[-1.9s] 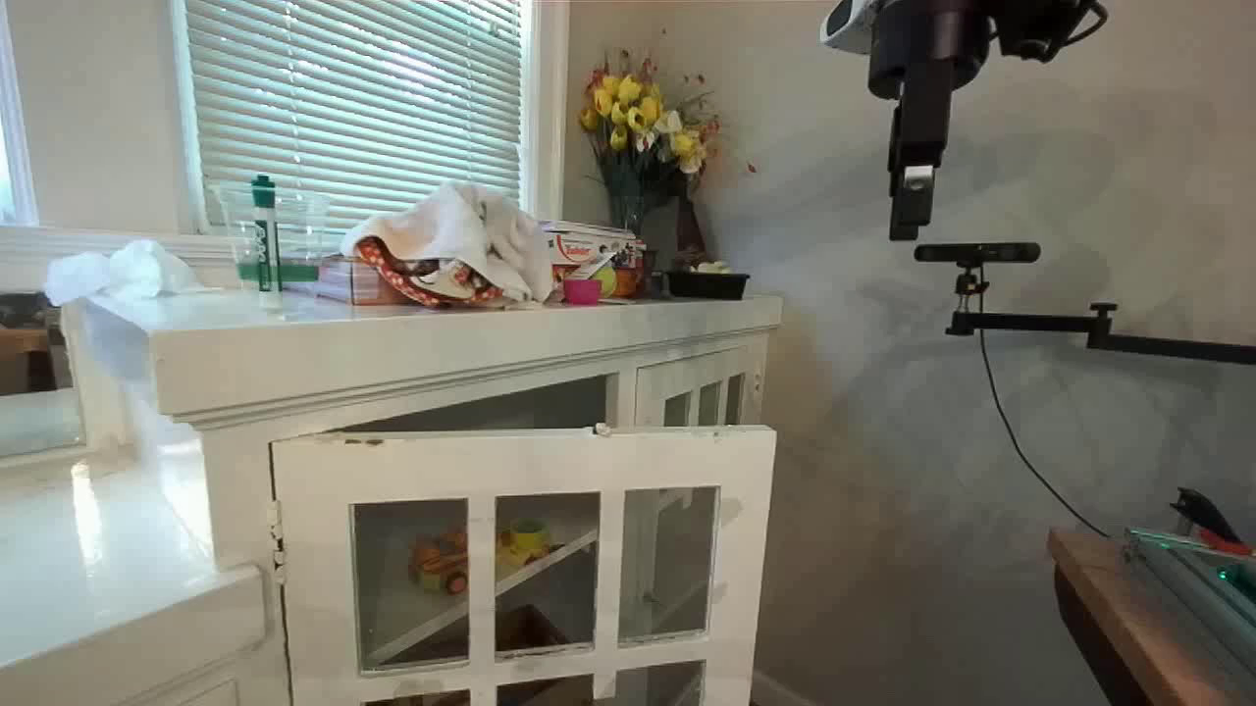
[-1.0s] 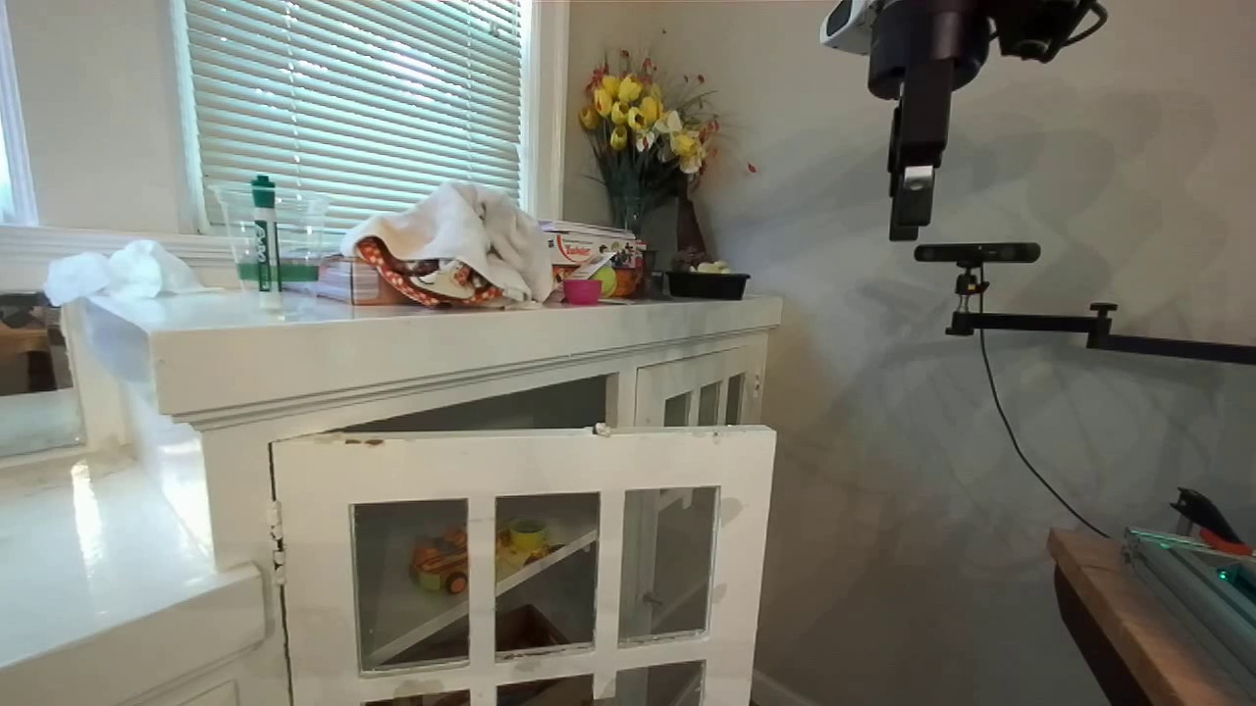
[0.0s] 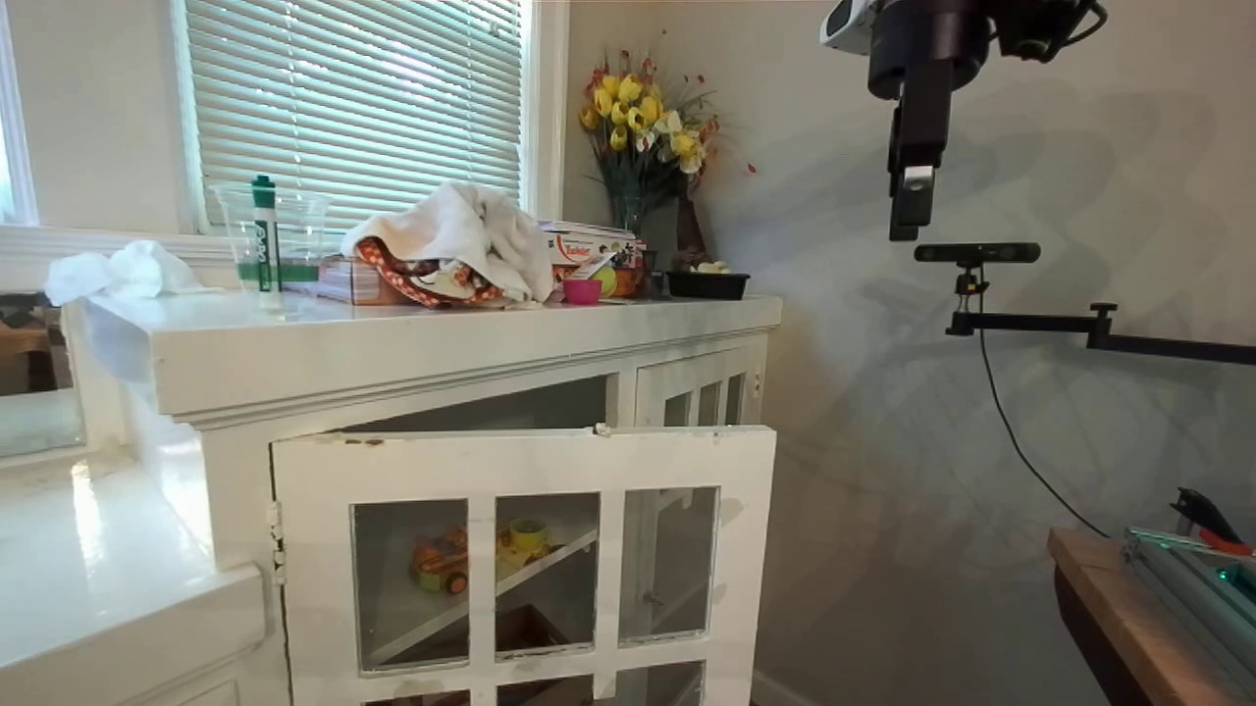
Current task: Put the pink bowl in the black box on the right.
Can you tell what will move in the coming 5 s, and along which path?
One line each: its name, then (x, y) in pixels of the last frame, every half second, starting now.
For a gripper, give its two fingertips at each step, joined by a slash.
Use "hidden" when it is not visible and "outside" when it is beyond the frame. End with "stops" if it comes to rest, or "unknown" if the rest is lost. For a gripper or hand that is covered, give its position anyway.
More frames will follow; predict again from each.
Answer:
gripper: (906, 241)/(914, 228) (906, 241)/(914, 228) (906, 241)/(914, 228) (906, 241)/(914, 228) (906, 241)/(914, 228) (906, 241)/(914, 228) (906, 241)/(914, 228) (906, 241)/(914, 228) (884, 236)/(887, 221) (814, 219)/(797, 202) (770, 208)/(736, 193)

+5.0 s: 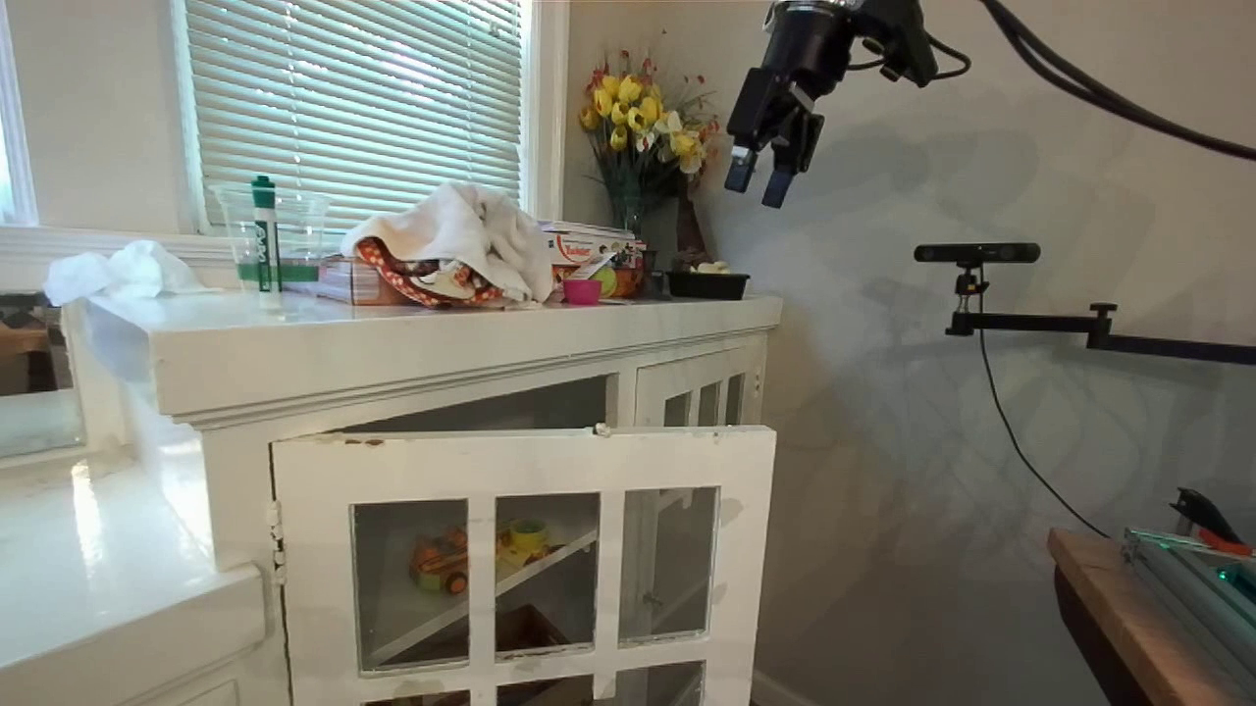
gripper: (770, 208)/(736, 193) (734, 213)/(695, 199) (702, 223)/(663, 213) (664, 221)/(624, 214) (657, 222)/(616, 216) (658, 222)/(618, 215) (653, 234)/(616, 230) (622, 251)/(583, 249) (614, 260)/(574, 259) (604, 272)/(564, 273) (600, 280)/(560, 282)

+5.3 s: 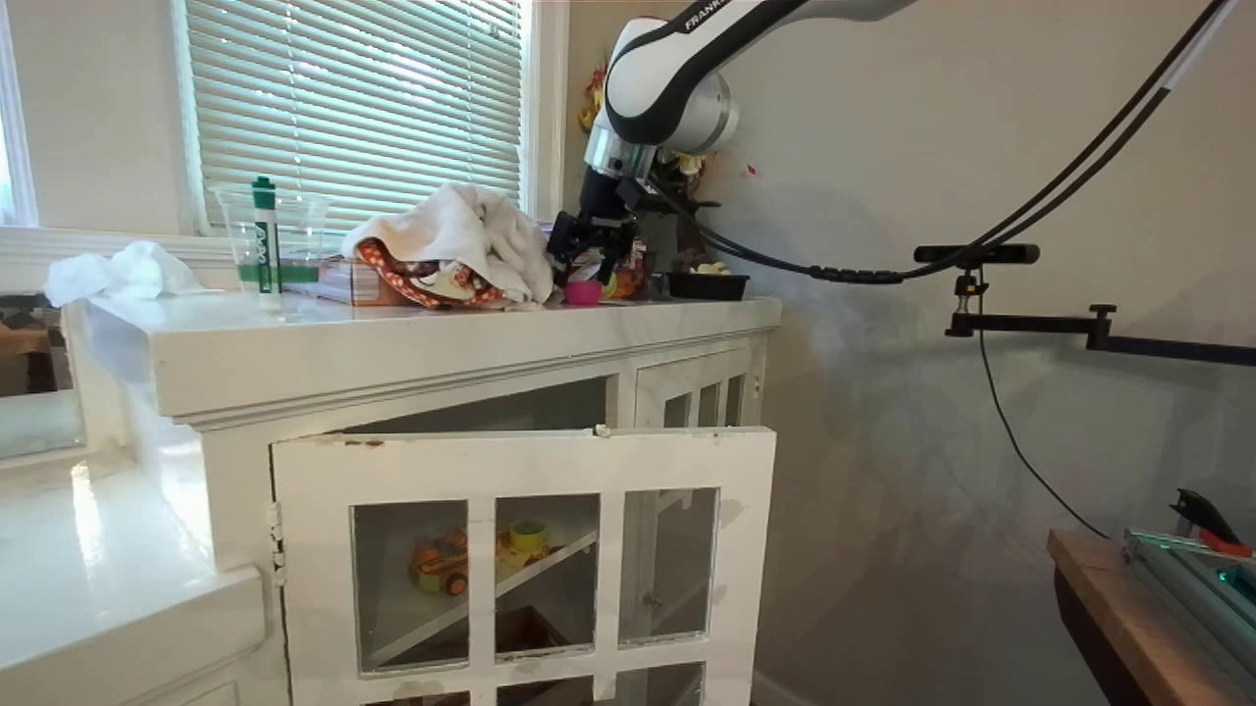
small pink bowl: (581, 292) (581, 292) (581, 292) (582, 287) (598, 240) (626, 203) (674, 200) (721, 201) (747, 202) (743, 204) (738, 213)
gripper: (600, 284)/(560, 287) (598, 285)/(558, 287) (591, 290)/(563, 291) (591, 287)/(564, 288) (598, 235)/(570, 233) (637, 200)/(607, 195) (687, 201)/(656, 197) (740, 200)/(710, 196) (759, 200)/(729, 196) (761, 203)/(731, 200) (772, 209)/(744, 205)

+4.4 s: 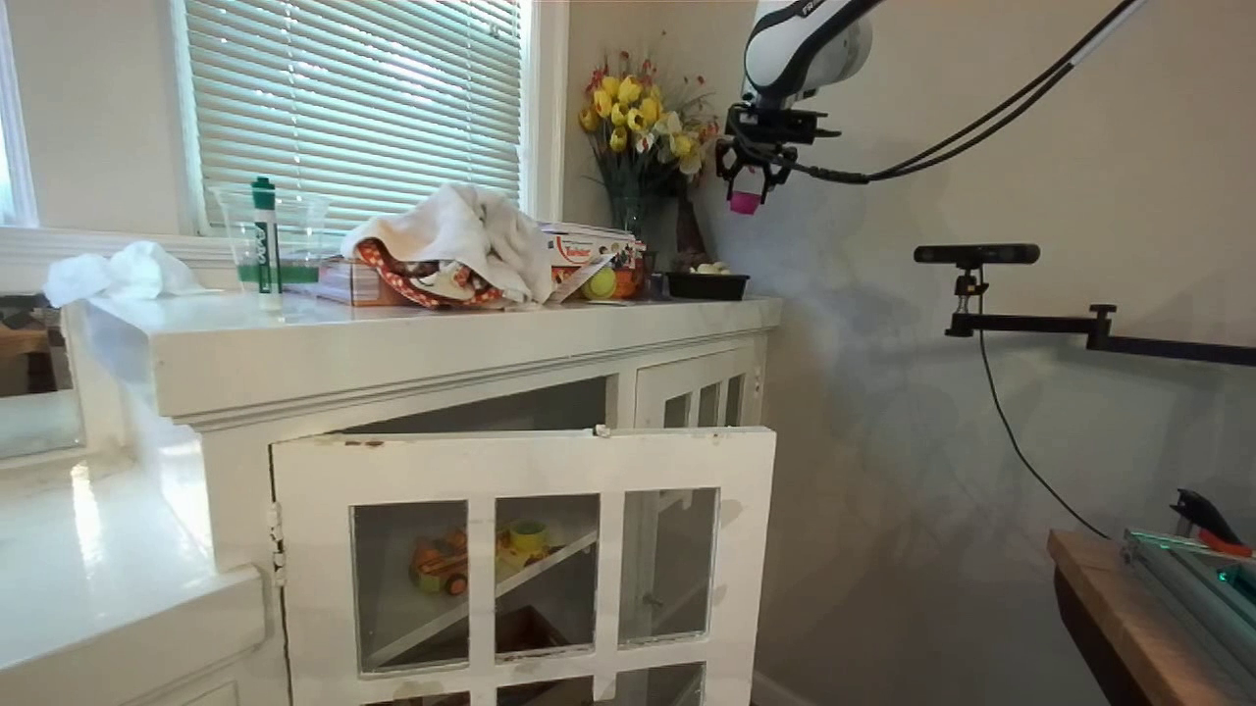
small pink bowl: (744, 202) (739, 211) (734, 220) (729, 240) (725, 260) (715, 267) (715, 273) hidden hidden hidden hidden
gripper: (758, 202)/(729, 198) (772, 209)/(744, 206) (748, 221)/(721, 216) (734, 243)/(707, 240) (739, 261)/(712, 258) (723, 269)/(697, 264) (727, 273)/(701, 269) (733, 281)/(706, 277) (742, 273)/(701, 267) (753, 225)/(711, 222) (743, 170)/(702, 170)

